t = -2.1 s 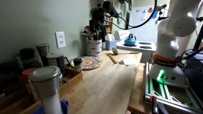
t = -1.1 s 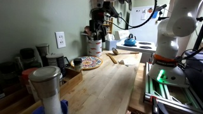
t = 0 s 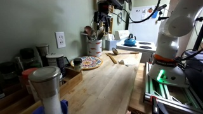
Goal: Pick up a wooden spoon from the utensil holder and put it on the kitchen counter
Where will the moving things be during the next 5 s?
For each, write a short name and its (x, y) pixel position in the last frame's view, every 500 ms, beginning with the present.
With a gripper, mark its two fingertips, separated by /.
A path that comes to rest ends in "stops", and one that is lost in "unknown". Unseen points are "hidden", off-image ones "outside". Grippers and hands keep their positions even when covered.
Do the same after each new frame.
gripper: (107, 32)/(99, 30) (110, 25)/(101, 23) (116, 24)/(107, 23) (116, 24)/(107, 22) (114, 26)/(106, 22) (111, 29)/(104, 25) (109, 30)/(104, 28) (107, 30)/(103, 27) (104, 29)/(103, 28) (105, 29)/(104, 28) (103, 27)/(103, 27)

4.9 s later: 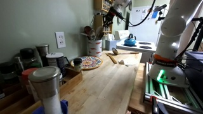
wooden spoon: (97, 40) (97, 36) (98, 31) (98, 27) (100, 22) (102, 18) (107, 23) (112, 31) (113, 42) (115, 50) (113, 51)
gripper: (104, 28)/(103, 27) (103, 25)/(103, 24) (103, 18)/(103, 18) (104, 13)/(103, 13) (104, 6)/(104, 6) (107, 3)/(107, 2) (112, 4)/(112, 3) (115, 12)/(114, 11) (117, 26)/(117, 25) (119, 34)/(119, 33) (119, 35)/(118, 34)

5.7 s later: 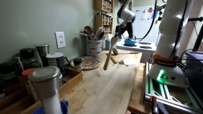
wooden spoon: (110, 52) (109, 56) (108, 59) (107, 60) (108, 61) (108, 61) (109, 60) (108, 61) (107, 63) stops
gripper: (116, 38)/(116, 37) (115, 43)/(115, 42) (113, 47)/(113, 46) (113, 49)/(112, 46) (113, 51)/(112, 44) (113, 53)/(112, 46) (114, 51)/(111, 44) (115, 47)/(111, 41) (116, 45)/(111, 40) (118, 39)/(111, 36) (121, 30)/(114, 30)

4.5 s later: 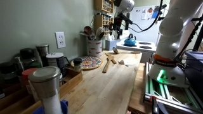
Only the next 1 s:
gripper: (118, 39)/(111, 36) (121, 30)/(114, 30) (123, 30)/(117, 30)

